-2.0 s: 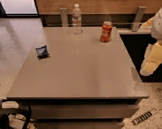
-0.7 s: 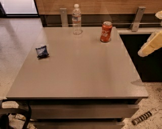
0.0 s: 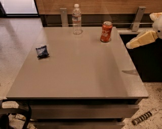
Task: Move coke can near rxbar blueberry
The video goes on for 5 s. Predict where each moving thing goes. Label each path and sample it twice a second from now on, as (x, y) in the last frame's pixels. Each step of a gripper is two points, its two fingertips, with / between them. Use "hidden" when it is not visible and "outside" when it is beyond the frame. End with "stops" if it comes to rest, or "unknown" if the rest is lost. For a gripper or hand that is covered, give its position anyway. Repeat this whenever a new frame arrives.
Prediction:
robot gripper: (127, 46)/(150, 16) (122, 43)/(146, 16) (119, 41)/(142, 18) (114, 38)/(137, 18) (109, 36)/(131, 19) (106, 34)/(126, 19) (102, 32)/(120, 19) (100, 33)/(114, 23) (99, 32)/(110, 24) (100, 31)/(106, 25) (100, 30)/(105, 25)

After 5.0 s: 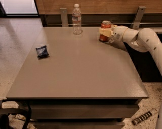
red coke can: (105, 31) (103, 29) (100, 26) (91, 28) (80, 34) (71, 38) (63, 42) (59, 43) (59, 45) (58, 45) (57, 45)
robot gripper: (100, 30)/(105, 25) (98, 28)/(103, 23) (93, 25)/(99, 19) (84, 28)/(90, 21) (73, 34)/(79, 26) (63, 38)/(70, 31) (55, 42)/(62, 34) (51, 44)/(57, 35) (50, 45)/(57, 36) (49, 45)/(56, 36) (48, 45)/(56, 36)

